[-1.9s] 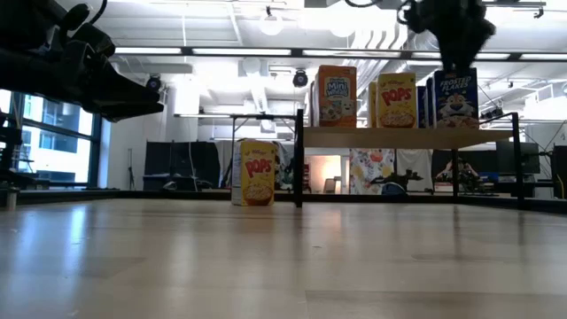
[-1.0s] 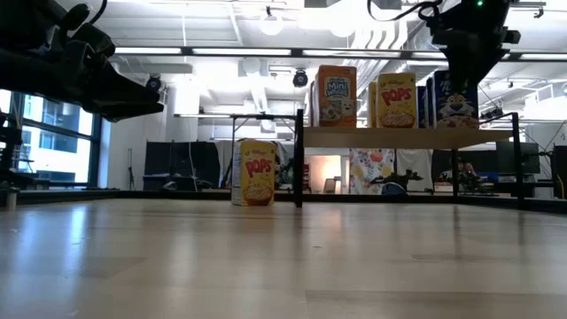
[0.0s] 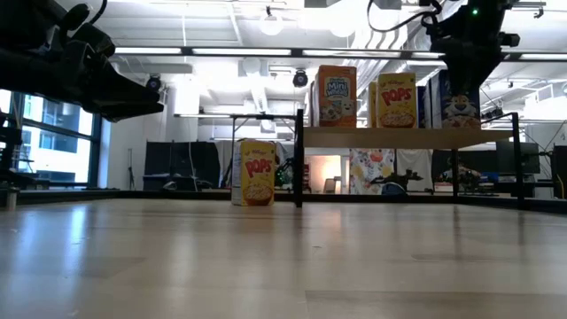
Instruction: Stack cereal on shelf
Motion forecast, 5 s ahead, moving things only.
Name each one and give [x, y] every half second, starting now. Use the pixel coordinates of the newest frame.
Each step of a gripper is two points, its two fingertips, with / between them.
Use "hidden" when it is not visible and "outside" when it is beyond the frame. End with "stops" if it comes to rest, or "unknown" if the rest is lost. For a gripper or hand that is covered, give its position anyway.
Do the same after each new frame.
robot's left gripper: [164, 108]/[160, 99] [164, 108]/[160, 99] [164, 107]/[160, 97] [163, 109]/[161, 94] [163, 110]/[161, 94] [163, 110]/[161, 94] [163, 110]/[161, 94] [164, 107]/[162, 91] [168, 78]/[165, 58] [176, 35]/[174, 16] [194, 41]/[201, 26]
robot's right gripper: [454, 96]/[472, 91] [435, 65]/[448, 66] [459, 3]/[464, 20] [454, 2]/[446, 28] [443, 57]/[435, 77] [443, 77]/[434, 97] [447, 85]/[437, 107] [449, 69]/[436, 91] [458, 73]/[440, 96] [468, 72]/[445, 96] [468, 72]/[445, 97]

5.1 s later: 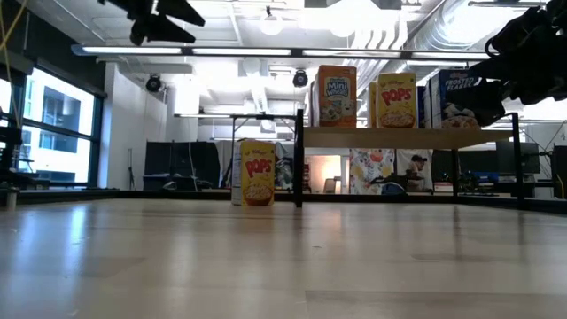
yellow Pops cereal box: [253, 173] [253, 173] [253, 173] [253, 173] [253, 173] [253, 173] [253, 173] [253, 173] [254, 138] [255, 104] [277, 60]
robot's left gripper: [197, 41]/[205, 26] [217, 56]/[229, 45] [233, 102]/[245, 96] [238, 127]/[250, 122] [241, 140]/[256, 136] [241, 144]/[256, 140] [242, 160]/[256, 158] [245, 161]/[254, 159] [244, 160]/[251, 157] [239, 105]/[245, 101] [260, 51]/[265, 42]

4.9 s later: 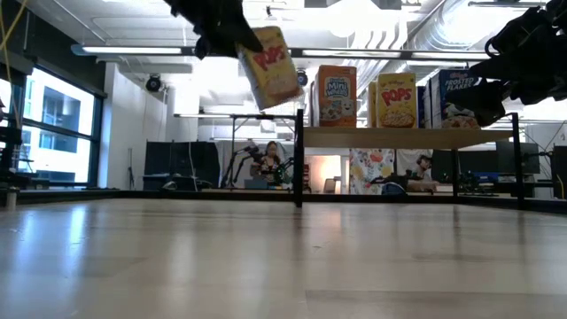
yellow Pops cereal box: [269, 67] [309, 33] [342, 34] [360, 85] [364, 127] [353, 152] [348, 165] [345, 167] stops
robot's left gripper: [256, 60]/[262, 51] [298, 11]/[303, 2] [321, 23]/[326, 14] [348, 76]/[354, 70] [348, 114]/[353, 110] [338, 138]/[342, 136] [336, 147]/[341, 145] [334, 148]/[341, 145] [312, 117]/[319, 110] [257, 80]/[255, 65] [187, 80]/[175, 63]

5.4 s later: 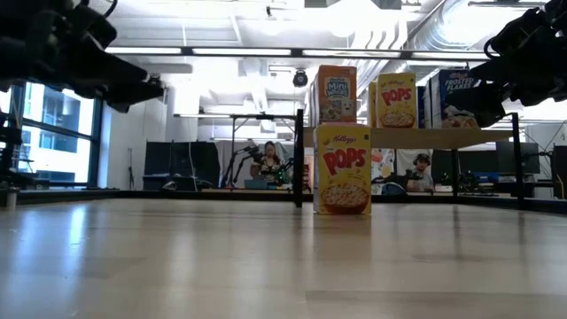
robot's left gripper: [163, 90]/[147, 74] [153, 98]/[137, 87] stops
robot's right gripper: [468, 75]/[445, 99] [468, 75]/[445, 99] [468, 75]/[445, 99] [468, 75]/[445, 99] [460, 72]/[441, 95] [457, 11]/[438, 40] outside/[430, 5] [393, 11]/[390, 23] [363, 54]/[358, 64] [353, 105]/[348, 111] [348, 133]/[343, 137]

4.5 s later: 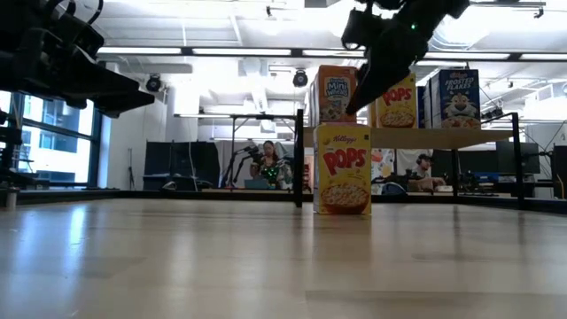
yellow Pops cereal box: [342, 169] [342, 169] [341, 166] [345, 158] [354, 139] [372, 108] [402, 85] [415, 82] [408, 86] [404, 89] [402, 92]
robot's right gripper: [353, 105]/[348, 111] [348, 133]/[343, 137] [348, 136]/[344, 139] [348, 127]/[345, 130] [353, 108]/[349, 114] [372, 85]/[367, 91] [417, 56]/[413, 61] [421, 61]/[417, 63] [413, 65]/[410, 65] [408, 69]/[404, 68] [407, 71]/[404, 71]

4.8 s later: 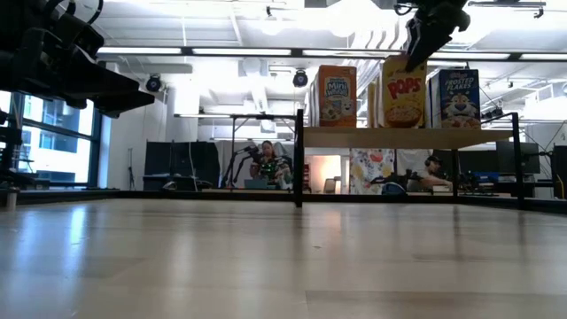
robot's right gripper: [407, 70]/[403, 70] [405, 76]/[402, 75] [406, 77]/[403, 76] [404, 75]/[401, 73] [405, 75]/[401, 73] [405, 76]/[402, 73] [407, 68]/[405, 65] [402, 37]/[400, 41] outside/[387, 11] outside/[413, 14] [449, 31]/[433, 48]

